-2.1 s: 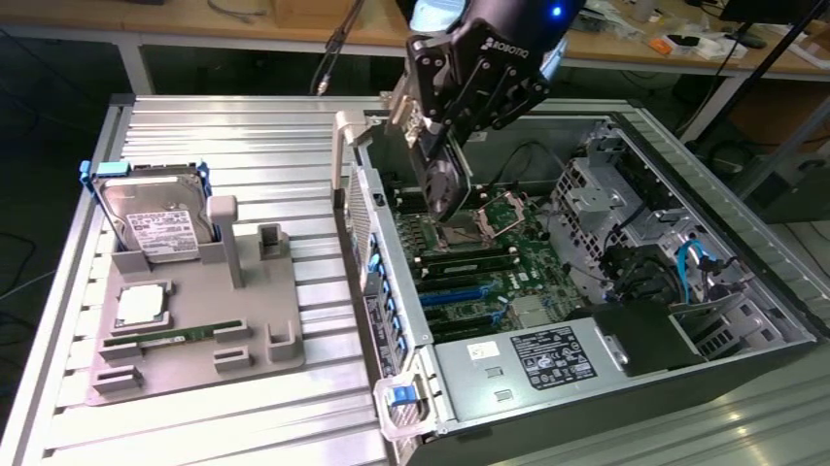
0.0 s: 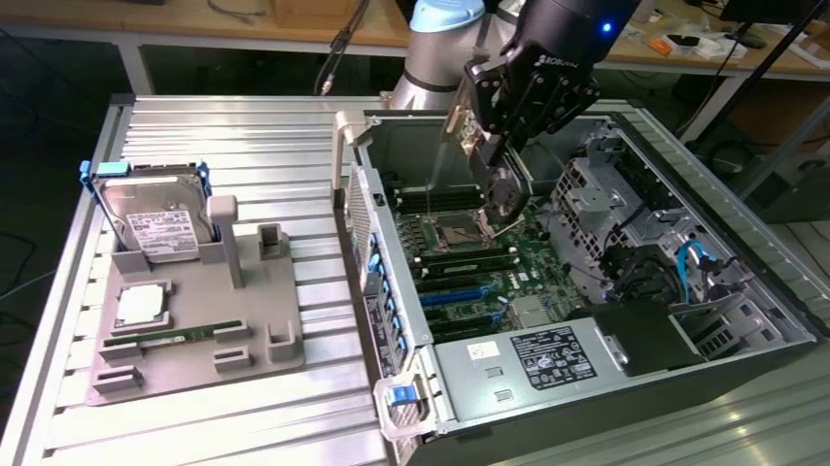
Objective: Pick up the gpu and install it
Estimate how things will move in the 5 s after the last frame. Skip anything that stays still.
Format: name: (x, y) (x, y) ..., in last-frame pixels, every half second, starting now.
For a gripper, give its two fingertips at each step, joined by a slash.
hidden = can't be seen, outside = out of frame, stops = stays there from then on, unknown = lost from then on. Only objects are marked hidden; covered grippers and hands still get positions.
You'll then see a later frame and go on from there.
graphics card: (490, 163) (503, 164) (515, 164) (528, 164) (528, 164) (528, 164) (528, 164) (528, 164) (526, 163) stops
gripper: (505, 155)/(490, 155) (519, 156)/(505, 157) (532, 157)/(518, 158) (543, 158)/(528, 159) stops

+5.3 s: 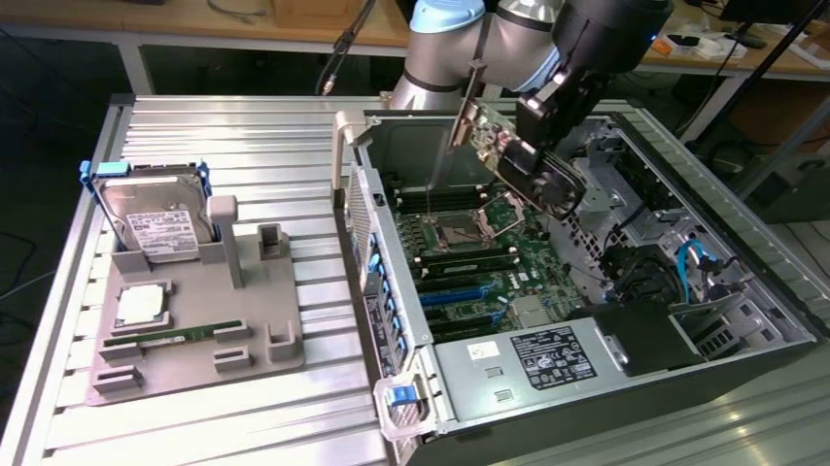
graphics card: (519, 159) (517, 159) (515, 159) (513, 159) (510, 160) (509, 161) (508, 162) (507, 164) (506, 166) (505, 168) (504, 172)

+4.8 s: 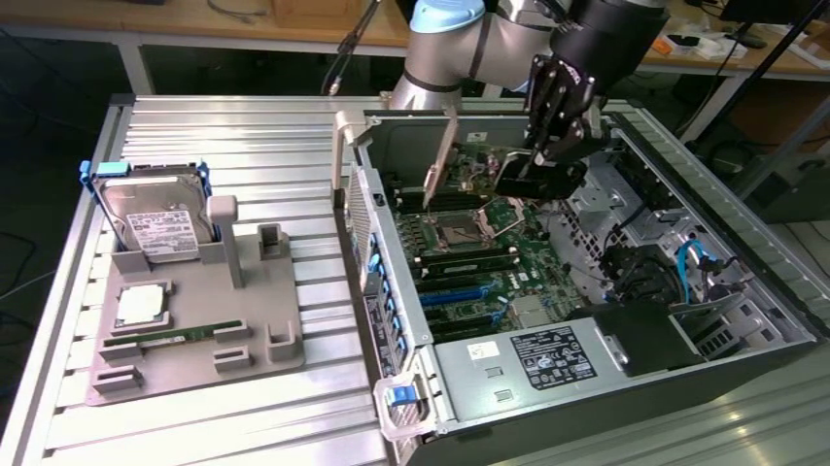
graphics card: (504, 170) (504, 176) (503, 182) (503, 188) (502, 190) (500, 194) (497, 199) (495, 206) (494, 214) (492, 221) (491, 228)
gripper: (526, 160)/(531, 171) (524, 166)/(528, 178) (524, 172)/(529, 183) (526, 176)/(531, 187) (525, 177)/(531, 189) (523, 183)/(528, 194) (519, 188)/(524, 199) (518, 191)/(523, 202) (516, 195)/(521, 206) (515, 209)/(520, 220) (511, 215)/(516, 226)

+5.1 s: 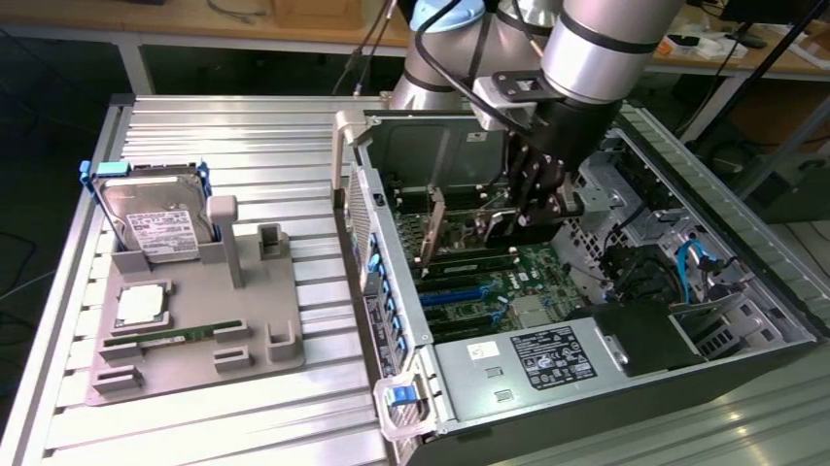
graphics card: (490, 229) (489, 233) (488, 237) (486, 241) (484, 243) (481, 247) (477, 251) (473, 256) (470, 261) (468, 265) (467, 269)
gripper: (510, 216)/(516, 227) (506, 221)/(511, 232) (505, 224)/(510, 235) (504, 227)/(508, 238) (503, 228)/(508, 239) (498, 231)/(503, 242) (496, 236)/(501, 247) (490, 243)/(494, 255) (486, 247)/(491, 259) (485, 252)/(490, 264) (486, 258)/(490, 269)

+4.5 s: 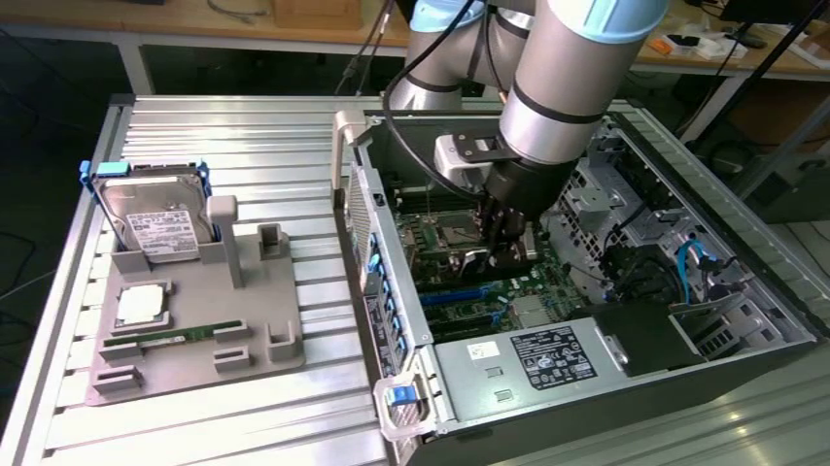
gripper: (485, 252)/(490, 264) (486, 258)/(490, 269) (483, 259)/(488, 271) (481, 260)/(485, 272) (479, 262)/(484, 274) (478, 265)/(482, 277) (477, 266)/(481, 278) stops

